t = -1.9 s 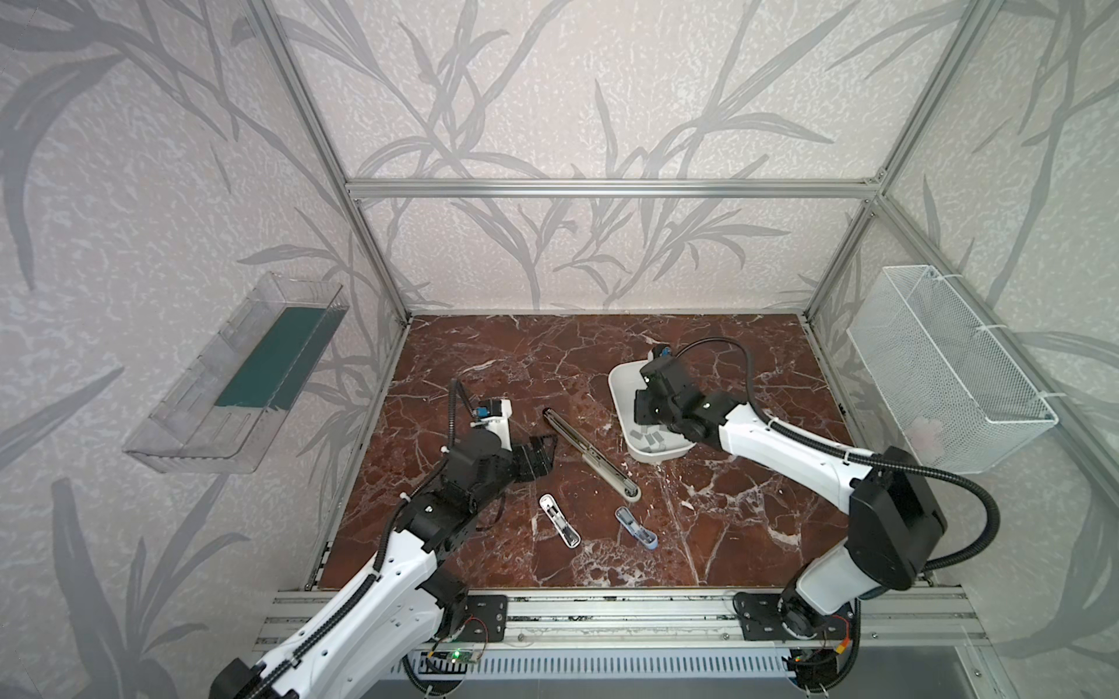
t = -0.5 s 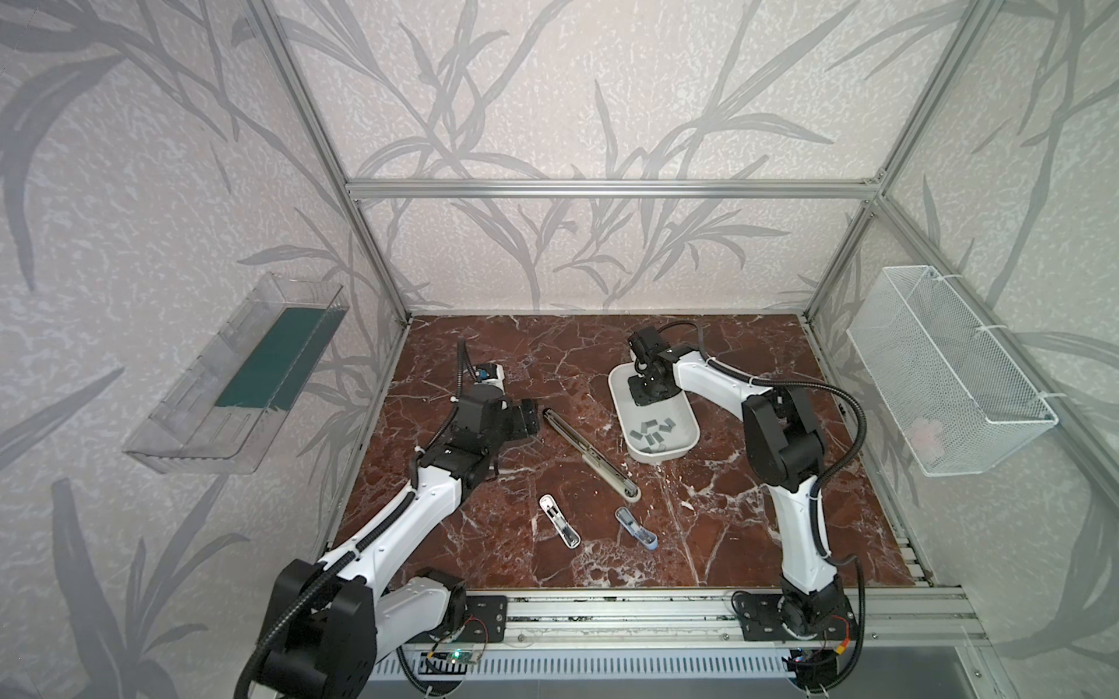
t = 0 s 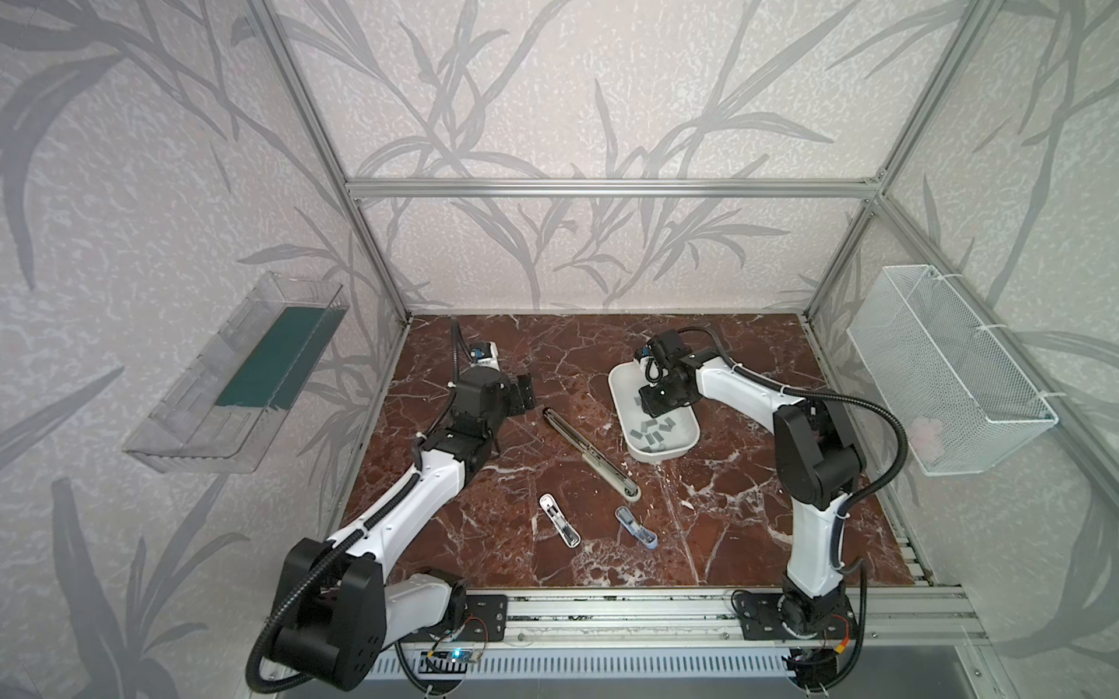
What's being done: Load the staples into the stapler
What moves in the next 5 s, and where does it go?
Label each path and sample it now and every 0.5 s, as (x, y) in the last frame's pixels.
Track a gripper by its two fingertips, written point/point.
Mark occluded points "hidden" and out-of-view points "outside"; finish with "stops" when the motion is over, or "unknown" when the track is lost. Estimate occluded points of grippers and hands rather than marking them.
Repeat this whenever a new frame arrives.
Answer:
robot's left gripper: (490, 381)/(528, 375) (478, 375)/(520, 371) (478, 386)/(520, 383) (476, 392)/(517, 388) (472, 391)/(513, 384) (469, 406)/(509, 391) (479, 448)/(517, 432) (481, 469)/(518, 457) (519, 480)/(543, 470) (531, 501)/(556, 495) (544, 498)/(563, 494)
robot's right gripper: (643, 410)/(655, 405) (661, 415)/(670, 412) (664, 423)/(673, 420) (664, 420)/(673, 416) (665, 421)/(670, 419) (667, 400)/(671, 398) (623, 442)/(628, 440) (583, 507)/(587, 504) stops

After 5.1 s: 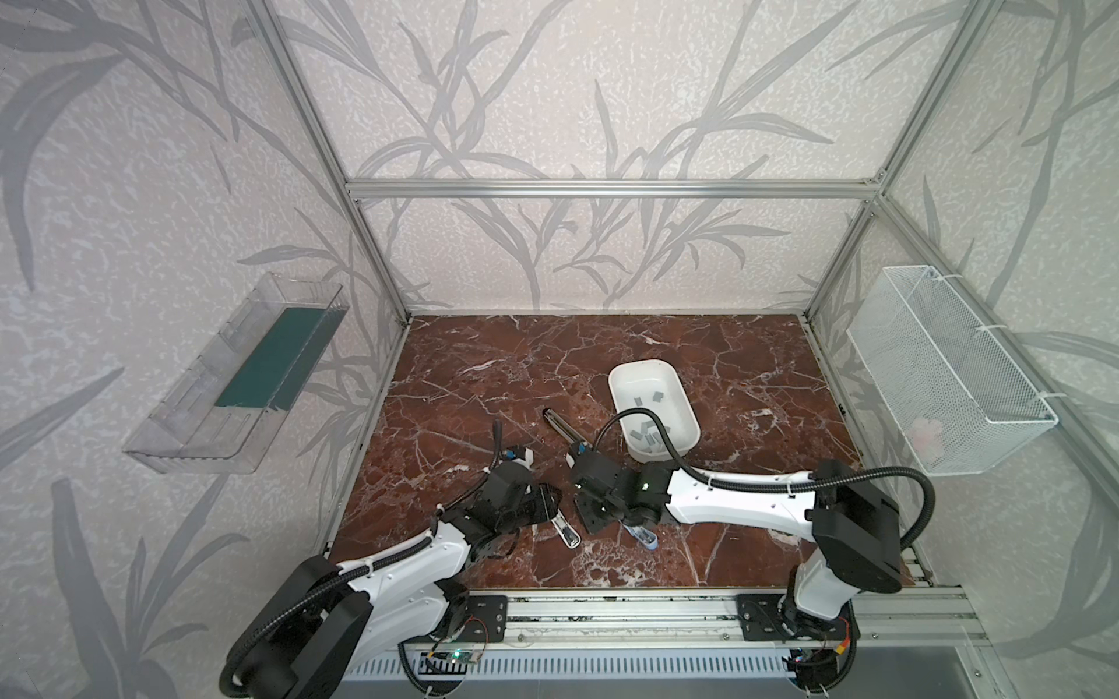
robot's left gripper: (544, 497)/(561, 494) (541, 493)/(548, 491) (533, 490)/(554, 487) (485, 474)/(516, 463) (462, 487)/(497, 474) (459, 487)/(494, 474) (459, 488)/(494, 475) (458, 487)/(493, 474) (472, 486)/(504, 475) (514, 494)/(542, 487) (526, 489)/(554, 483)
robot's right gripper: (581, 507)/(586, 504) (579, 507)/(584, 504) (574, 510)/(577, 506) (565, 529)/(568, 524) (561, 532)/(565, 527) (560, 533)/(563, 528) (561, 533)/(564, 528) (560, 533)/(564, 527) (564, 533)/(573, 520) (573, 539)/(584, 524) (566, 542)/(576, 525)

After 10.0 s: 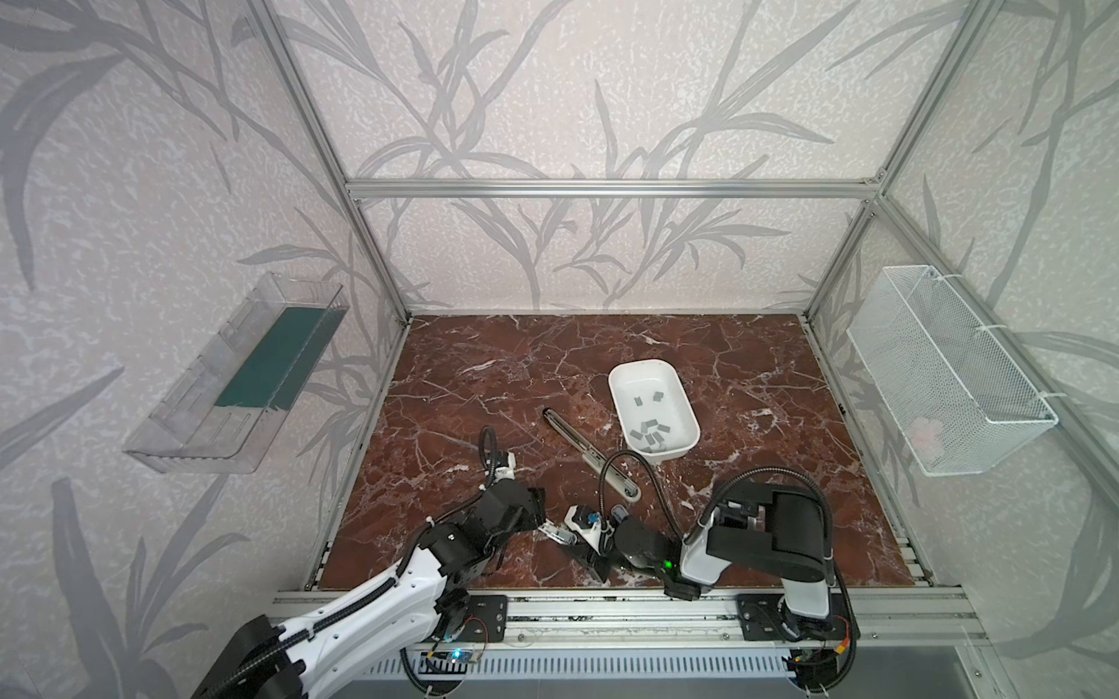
robot's left gripper: (516, 495)/(543, 491) (522, 495)/(549, 489) (539, 497)/(555, 494) (557, 509)/(568, 507) (555, 505)/(564, 503) (557, 511)/(566, 509) (560, 518)/(569, 518) (559, 507)/(575, 508) (560, 512)/(584, 518) (563, 511)/(586, 517) (573, 505)/(596, 509)
robot's right gripper: (561, 551)/(569, 533) (563, 547)/(570, 534) (561, 546)/(567, 534) (560, 546)/(566, 534) (559, 549)/(567, 533) (572, 556)/(582, 535) (582, 553)/(590, 536) (590, 557)/(597, 539) (597, 559)/(604, 541) stops

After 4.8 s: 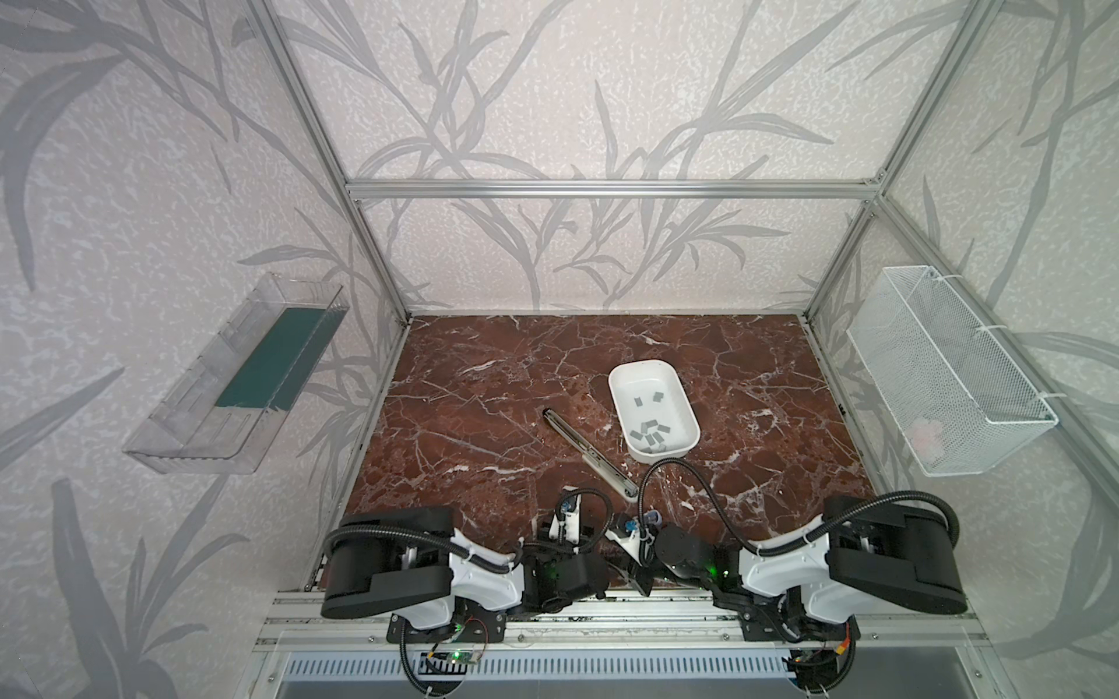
small white stapler: hidden hidden (575, 543) hidden hidden hidden hidden (581, 547) (582, 546) (580, 546) (554, 529)
robot's left gripper: (566, 507)/(589, 512) (565, 501)/(600, 509) (543, 493)/(574, 496) (545, 509)/(570, 512) (553, 510)/(577, 513) (558, 514)/(581, 519) (557, 513)/(580, 517) (543, 494)/(570, 495) (489, 484)/(524, 474) (498, 490)/(530, 481) (482, 495)/(516, 484)
robot's right gripper: (599, 560)/(607, 541) (600, 561)/(607, 542) (590, 541)/(592, 535) (579, 541)/(580, 539) (579, 537)/(580, 536) (582, 540)/(582, 538) (582, 537)/(583, 535) (579, 540)/(585, 531) (574, 551)/(590, 514) (572, 572)/(580, 543) (551, 541)/(557, 531)

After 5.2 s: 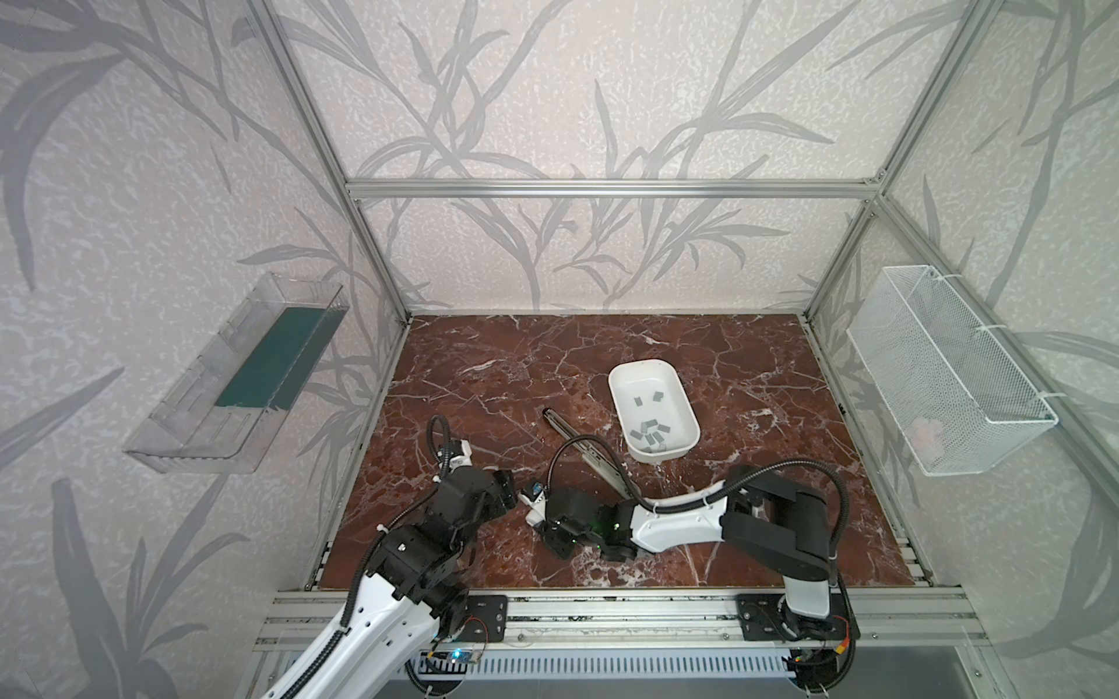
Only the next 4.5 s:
small blue stapler: hidden hidden hidden (631, 521) (624, 520) (610, 517) (597, 516) (590, 521) (582, 534) (587, 540)
robot's left gripper: (477, 487)/(511, 474) (490, 482)/(521, 473) (559, 486)/(586, 492) (555, 482)/(582, 488) (542, 478)/(570, 483) (538, 476)/(566, 481) (534, 477)/(563, 481) (532, 477)/(561, 480) (539, 487)/(566, 489) (556, 495)/(583, 498)
robot's right gripper: (535, 528)/(542, 518) (546, 528)/(564, 506) (644, 507)/(654, 501) (669, 524)/(674, 522) (626, 516)/(629, 515) (611, 517)/(615, 515) (603, 525)/(620, 514) (596, 539)/(605, 531) (588, 550)/(596, 541) (598, 545)/(610, 532)

